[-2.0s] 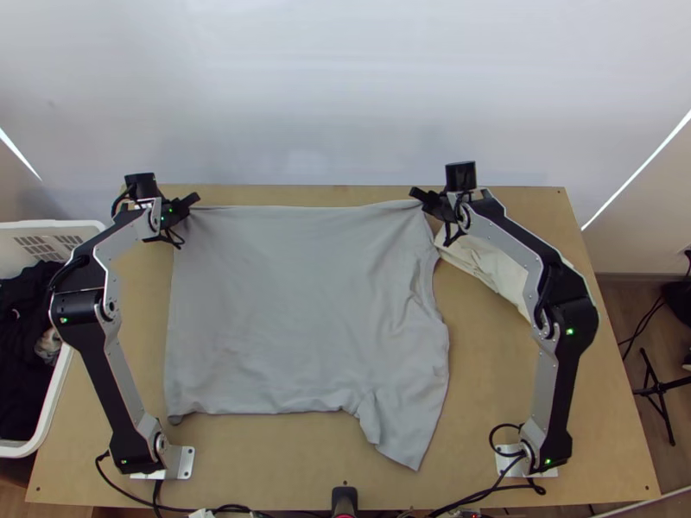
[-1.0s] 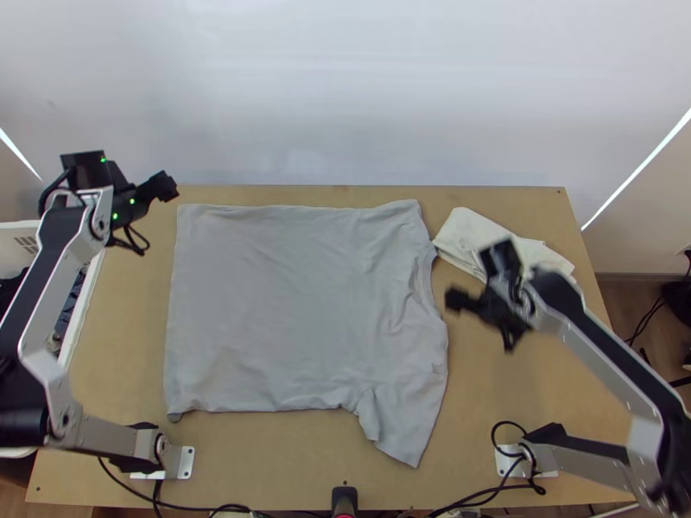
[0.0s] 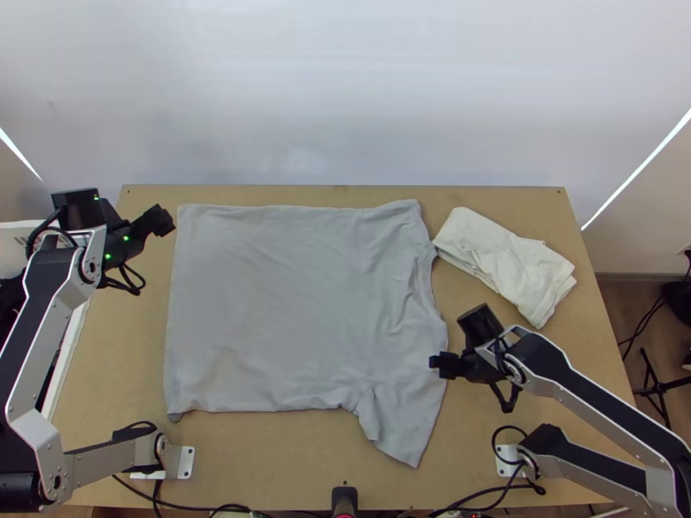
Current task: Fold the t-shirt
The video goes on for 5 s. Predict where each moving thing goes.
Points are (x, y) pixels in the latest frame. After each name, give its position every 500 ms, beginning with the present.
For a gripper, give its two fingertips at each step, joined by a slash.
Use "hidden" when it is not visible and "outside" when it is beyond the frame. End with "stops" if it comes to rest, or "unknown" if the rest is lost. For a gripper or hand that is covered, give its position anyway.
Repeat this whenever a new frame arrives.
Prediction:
gray t-shirt: (310, 315) (310, 315) (310, 315) (310, 315) (310, 315) (310, 315) (310, 315) (311, 314) (310, 288) (306, 223) (300, 156)
robot's left gripper: (141, 239)/(172, 219) (134, 242)/(164, 220) (132, 258)/(163, 238) (129, 338)/(165, 329) (141, 393)/(176, 400) (141, 403)/(169, 426) (154, 403)/(175, 423) (166, 410)/(173, 416) (182, 339)/(182, 339) (158, 195)/(158, 195) (81, 104)/(81, 104)
robot's right gripper: (437, 371)/(459, 373) (432, 369)/(450, 371) (438, 371)/(442, 371) (441, 367)/(442, 367) (440, 365)/(441, 365) (440, 364)/(441, 364) (442, 363)/(443, 363) (443, 362)/(444, 362) (442, 314)/(443, 314) (448, 172)/(449, 173) (504, 69)/(505, 69)

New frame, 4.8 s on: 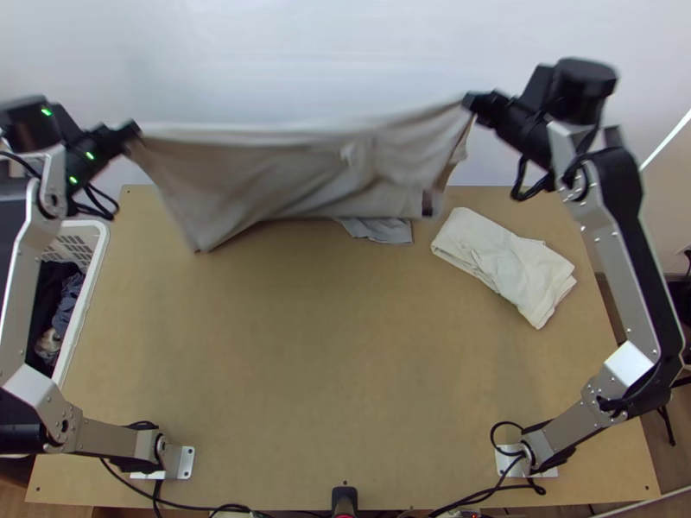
gray t-shirt: (302, 176) (297, 126) (297, 272) (306, 356) (301, 355) (297, 327) (294, 311) (291, 309) (289, 310) (289, 315) (289, 321)
robot's left gripper: (118, 133)/(118, 133) outside outside (127, 277)/(127, 277) (151, 244)/(151, 244) (160, 214)/(160, 214) (163, 204)/(163, 204) (160, 199)/(160, 199) (151, 205)/(151, 205) (153, 242)/(153, 242) (152, 273)/(165, 269)
robot's right gripper: (473, 93)/(474, 94) (606, 65)/(607, 65) (647, 179)/(648, 180) (471, 263)/(471, 263) (431, 249)/(432, 249) (428, 214)/(428, 214) (426, 206)/(427, 206) (428, 201)/(429, 201) (429, 220)/(430, 221) (430, 265)/(431, 266) (418, 280)/(438, 287)

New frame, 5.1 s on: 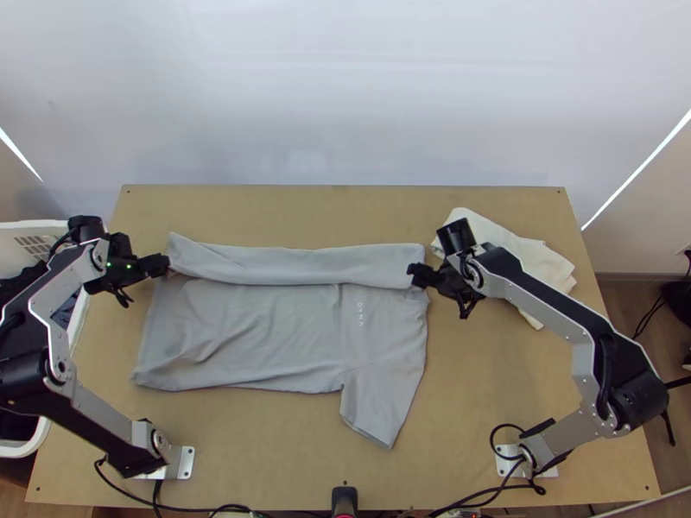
robot's left gripper: (143, 277)/(166, 270) (115, 270)/(144, 257) (101, 264)/(131, 248) (83, 278)/(112, 257) (87, 306)/(116, 290) (93, 348)/(119, 347) (118, 366)/(137, 372) (134, 371)/(148, 376) (140, 382)/(140, 382) (138, 375)/(138, 375) (139, 348)/(139, 348)
robot's right gripper: (415, 284)/(441, 293) (404, 357)/(444, 365) (407, 390)/(434, 392) (413, 381)/(424, 382) (410, 382)/(415, 383) (412, 388)/(413, 388) (415, 390)/(416, 390) (417, 384)/(417, 384) (416, 375)/(416, 375) (420, 375)/(420, 375) (414, 365)/(414, 365)

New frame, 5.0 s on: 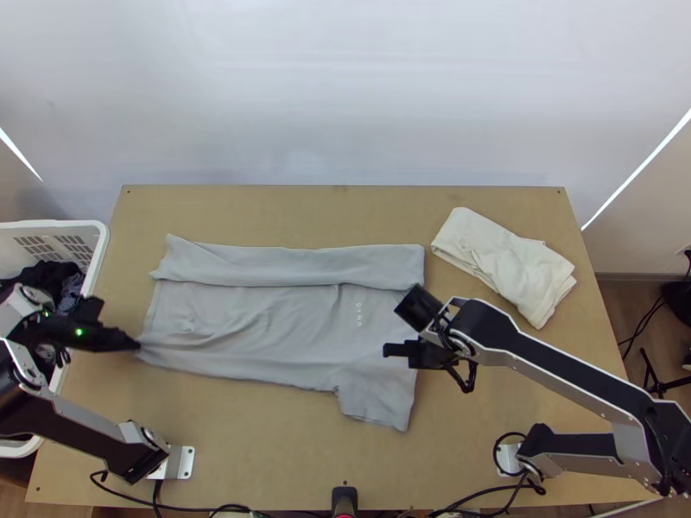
gray t-shirt: (293, 318) (296, 296) (293, 295) (291, 297) (290, 300) (289, 303) (288, 305) (287, 300) (288, 291) (288, 284) (288, 282)
robot's left gripper: (139, 348)/(139, 348) (135, 296)/(135, 296) (137, 294)/(137, 294) (138, 325)/(138, 325) (142, 326)/(142, 326) (142, 319)/(142, 319) (146, 325)/(146, 325) (147, 311)/(147, 311) (145, 294)/(145, 294) (144, 277)/(144, 277) (155, 254)/(155, 254)
robot's right gripper: (414, 365)/(414, 365) (419, 334)/(419, 334) (423, 318)/(423, 318) (421, 322)/(422, 322) (415, 351)/(416, 351) (416, 348)/(416, 348) (415, 336)/(415, 336) (416, 309)/(416, 309) (428, 287)/(428, 288) (427, 275)/(427, 275) (426, 273)/(426, 273)

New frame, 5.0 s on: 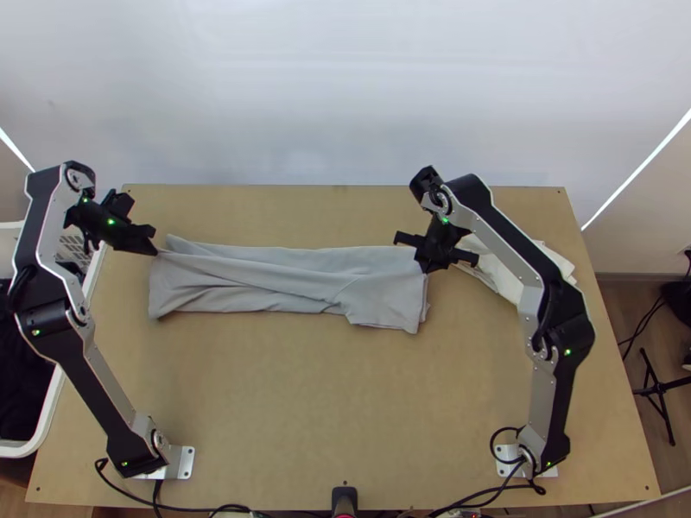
gray t-shirt: (288, 282) (288, 280) (287, 278) (287, 278) (287, 278) (287, 278) (287, 278) (287, 278) (281, 278) (248, 277) (237, 273)
robot's left gripper: (155, 254)/(155, 254) (162, 246)/(162, 246) (167, 246)/(167, 246) (163, 243)/(177, 242) (137, 228)/(157, 224) (136, 258)/(150, 247) (144, 270)/(156, 260) (153, 279)/(165, 269) (180, 281)/(192, 274) (154, 271)/(154, 271) (131, 249)/(131, 248)
robot's right gripper: (426, 273)/(426, 273) (423, 264)/(423, 264) (419, 256)/(419, 256) (404, 248)/(426, 255) (407, 228)/(445, 242) (408, 233)/(448, 248) (402, 231)/(444, 246) (401, 232)/(442, 246) (402, 232)/(443, 247) (416, 231)/(457, 246) (419, 232)/(460, 248)

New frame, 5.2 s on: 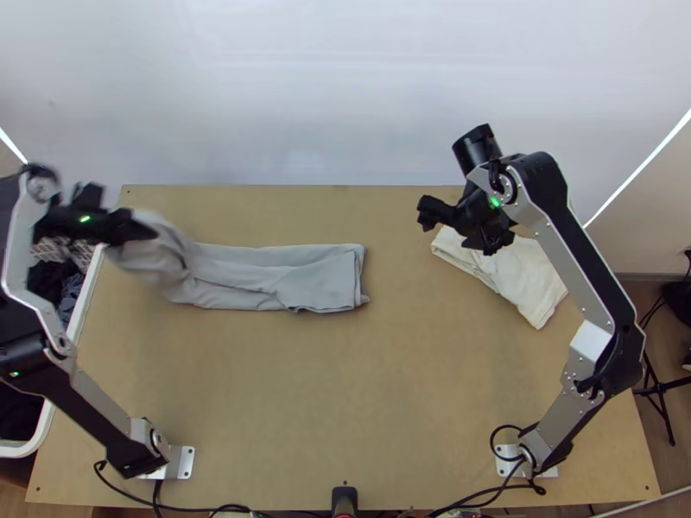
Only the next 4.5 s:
gray t-shirt: (239, 271) (275, 270) (287, 274) (293, 276) (296, 276) (296, 276) (296, 276) (296, 276) (301, 272) (334, 249)
robot's left gripper: (160, 236)/(161, 236) (249, 243)/(250, 243) (292, 260)/(294, 260) (319, 268)/(326, 268) (336, 229)/(365, 228) (255, 207)/(283, 198) (218, 206)/(248, 196) (209, 205)/(240, 194) (204, 205)/(235, 194) (203, 207)/(233, 196)
robot's right gripper: (423, 229)/(464, 246) (439, 207)/(478, 228) (449, 199)/(486, 224) (450, 199)/(487, 224) (428, 225)/(465, 247) (366, 258)/(393, 274) (353, 276)/(378, 289) (348, 271)/(371, 281) (318, 272)/(341, 281) (361, 227)/(363, 228)

